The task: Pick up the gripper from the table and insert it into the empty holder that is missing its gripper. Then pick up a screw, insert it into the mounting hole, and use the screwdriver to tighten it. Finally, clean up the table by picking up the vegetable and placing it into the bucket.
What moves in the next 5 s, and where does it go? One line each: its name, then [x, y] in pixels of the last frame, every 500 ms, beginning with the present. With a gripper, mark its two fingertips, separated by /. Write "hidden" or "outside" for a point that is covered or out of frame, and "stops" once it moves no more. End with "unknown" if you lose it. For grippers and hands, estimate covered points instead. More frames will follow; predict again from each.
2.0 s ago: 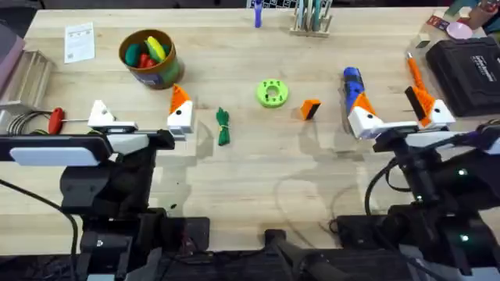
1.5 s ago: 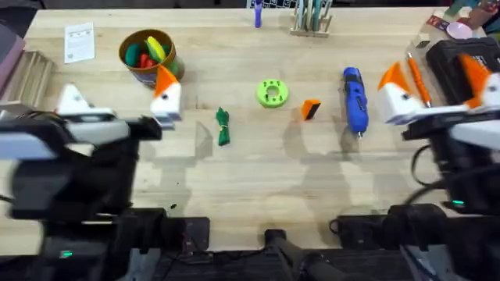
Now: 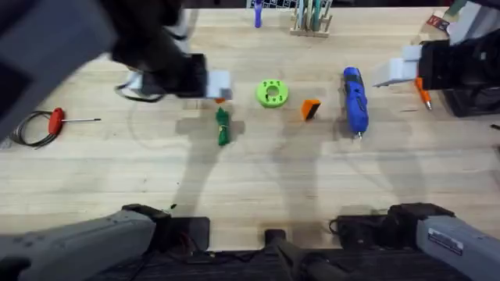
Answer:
left gripper: [134, 91]/[218, 101] [177, 121]/[234, 126] [208, 126]/[227, 130] [211, 126]/[224, 130] [192, 98]/[217, 103] [160, 88]/[231, 95] [146, 62]/[236, 65] [105, 43]/[215, 44] [84, 39]/[192, 28] [117, 52]/[208, 53] [163, 73]/[238, 105]

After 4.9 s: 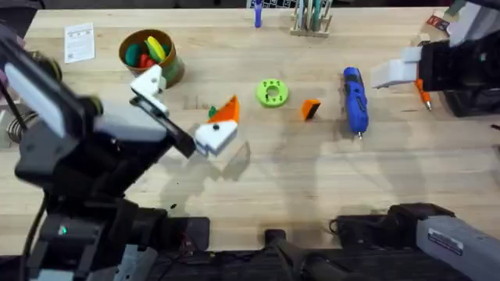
left gripper: [159, 66]/[236, 95] [190, 98]/[250, 142] [206, 112]/[257, 165] stops
right gripper: [383, 85]/[457, 88] [383, 85]/[457, 88] [383, 85]/[457, 88] [383, 85]/[457, 88] [383, 85]/[457, 88] [383, 85]/[457, 88] [383, 85]/[457, 88] [383, 85]/[457, 88] [383, 85]/[457, 88] [360, 90]/[425, 91] [332, 97]/[385, 95]

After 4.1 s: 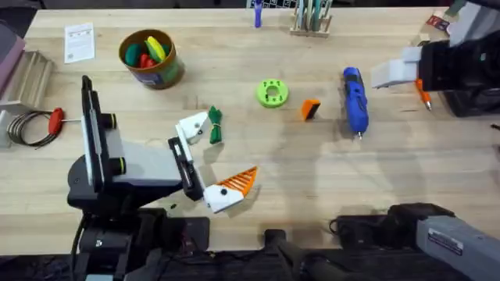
orange gripper finger piece: [310, 109] [310, 109] [310, 109] [310, 109] [310, 109] [311, 109] [299, 73] [273, 70] [252, 108] [235, 140] [226, 140]
right gripper: [383, 85]/[457, 88] [354, 92]/[417, 92] [326, 99]/[377, 95] [298, 105]/[337, 99] [304, 105]/[330, 102] [309, 105]/[322, 104] [300, 67]/[306, 73] [277, 66]/[281, 73] [260, 106]/[265, 111] [246, 135]/[250, 139] [237, 135]/[241, 139]

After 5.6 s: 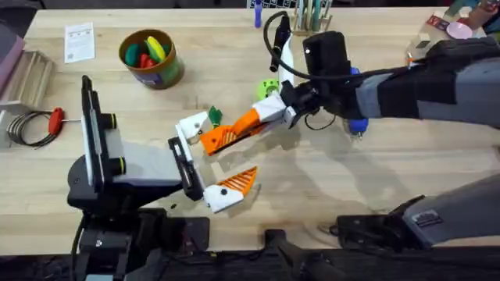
orange gripper finger piece: [220, 139] [218, 136] [217, 133] [215, 133] [212, 129] [207, 126] [204, 124] [202, 123] [203, 123] [203, 123] [207, 125]
left gripper: [207, 112]/[257, 166] [206, 112]/[257, 166] [206, 111]/[256, 166] [205, 111]/[256, 165] [205, 111]/[256, 165] [203, 110]/[255, 162] [200, 108]/[253, 158] [198, 108]/[252, 155] [199, 108]/[253, 156] [199, 108]/[253, 156] [219, 117]/[255, 161]
right gripper: [230, 133]/[234, 138] [228, 129]/[232, 135] [227, 126]/[231, 132] [223, 126]/[227, 132] [218, 120]/[223, 127] [213, 116]/[219, 123] [209, 114]/[215, 122] [206, 114]/[212, 122] [207, 115]/[213, 122] [207, 116]/[213, 123] [206, 112]/[224, 123]

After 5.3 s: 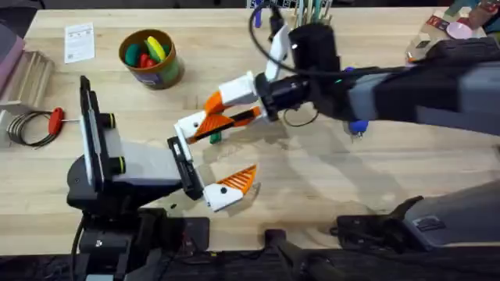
right gripper: [205, 109]/[232, 123] [263, 83]/[291, 91] [267, 81]/[304, 79] [257, 90]/[293, 97] [256, 89]/[286, 99] [257, 87]/[282, 97] [258, 90]/[280, 98] [260, 93]/[277, 99] [262, 95]/[273, 99] [263, 95]/[271, 98] [264, 96]/[269, 98]

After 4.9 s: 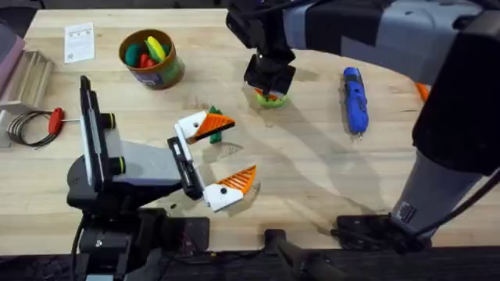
small black screw: [266, 98] [266, 98] [267, 90] [265, 64] [258, 57] [248, 68] hidden hidden hidden hidden hidden
right gripper: [264, 96]/[269, 98] [263, 96]/[268, 98] [265, 87]/[270, 89] [264, 60]/[268, 61] [256, 53]/[261, 54] [248, 63]/[252, 66] [199, 92]/[203, 95] [176, 116]/[180, 119] [182, 112]/[186, 115] [185, 112]/[189, 115] [186, 114]/[190, 116]

